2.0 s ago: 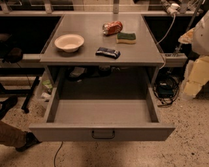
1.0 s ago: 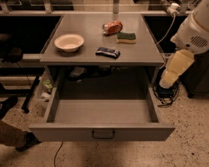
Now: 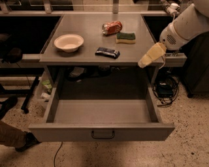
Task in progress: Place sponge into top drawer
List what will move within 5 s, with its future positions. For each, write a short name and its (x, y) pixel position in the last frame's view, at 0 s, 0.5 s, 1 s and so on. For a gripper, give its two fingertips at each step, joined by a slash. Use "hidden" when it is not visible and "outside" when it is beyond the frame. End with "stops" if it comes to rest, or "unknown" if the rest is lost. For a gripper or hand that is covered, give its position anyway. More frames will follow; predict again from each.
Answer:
robot gripper: (140, 65)/(162, 35) (140, 61)/(162, 33) (139, 56)/(162, 31) (138, 51)/(161, 28) (135, 43)/(158, 23) (129, 40)/(151, 21) (124, 36)/(146, 20) (118, 34)/(140, 20) (117, 35)/(138, 22) (119, 37)/(140, 25) (120, 40)/(141, 28)

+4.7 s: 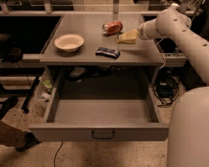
green and yellow sponge: (126, 38) (126, 38) (126, 38) (126, 38) (126, 38) (125, 37) (126, 35) (129, 34) (133, 36) (139, 41) (147, 48)
robot gripper: (120, 38)/(140, 26) (121, 41)/(141, 29) (121, 42)/(142, 31) (120, 43)/(139, 32) (120, 42)/(135, 33) (121, 41)/(131, 33) (123, 39)/(131, 32) (125, 39)/(134, 31) (128, 41)/(138, 33) (135, 46)/(146, 37) (142, 53)/(154, 44)

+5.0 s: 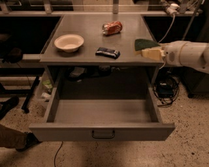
green and yellow sponge: (147, 48) (147, 52) (143, 55) (132, 63) (116, 82) (104, 99) (100, 106) (98, 109) (100, 106) (104, 103) (104, 106)
robot gripper: (142, 53)/(154, 44) (143, 58)/(155, 48) (139, 61)/(152, 51) (129, 69)/(142, 57) (115, 88)/(125, 75) (103, 105)/(112, 91) (98, 111)/(108, 98) (96, 114)/(106, 101) (98, 111)/(109, 98) (100, 109)/(113, 93) (100, 112)/(120, 86)

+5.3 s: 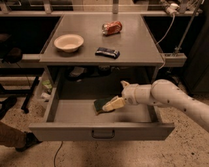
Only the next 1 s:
robot gripper: (104, 109)/(122, 82) (115, 102)/(130, 74) (126, 97)/(138, 68)

